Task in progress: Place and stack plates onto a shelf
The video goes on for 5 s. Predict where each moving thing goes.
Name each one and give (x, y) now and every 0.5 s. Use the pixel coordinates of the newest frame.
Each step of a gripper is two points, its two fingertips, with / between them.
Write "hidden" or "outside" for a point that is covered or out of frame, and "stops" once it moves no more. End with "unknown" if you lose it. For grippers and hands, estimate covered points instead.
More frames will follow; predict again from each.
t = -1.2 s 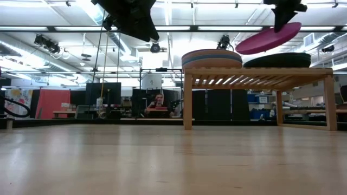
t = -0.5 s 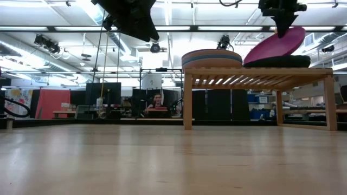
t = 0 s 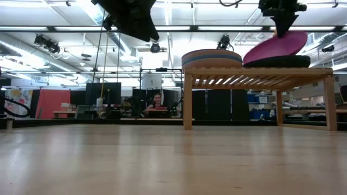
magenta plate: (275, 50) (277, 57) stops
robot's left gripper: (150, 40)/(158, 38) (150, 40)/(158, 38) (150, 40)/(158, 38) (151, 39)/(159, 38) (170, 19)/(177, 15) outside outside outside outside (84, 12)/(77, 3) (90, 28)/(84, 20)
robot's right gripper: (280, 37)/(281, 36) (278, 37)/(283, 36) (269, 36)/(275, 37) (230, 11)/(234, 18) outside outside outside outside outside outside outside

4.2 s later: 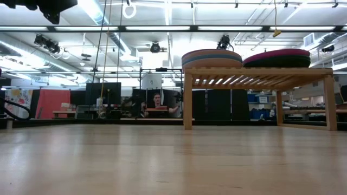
robot's left gripper: (78, 2)/outside (87, 18)/(81, 10) (91, 35)/(85, 27) (93, 41)/(88, 35) (98, 46)/(94, 42) (98, 49)/(94, 45) (97, 57)/(93, 53) (97, 57)/(93, 53) (97, 57)/(93, 53) (94, 42)/(91, 37) (94, 42)/(91, 37)
robot's right gripper: outside outside outside/(286, 1) (284, 9)/(275, 19) (277, 26)/(270, 34) (272, 43)/(266, 50) stops

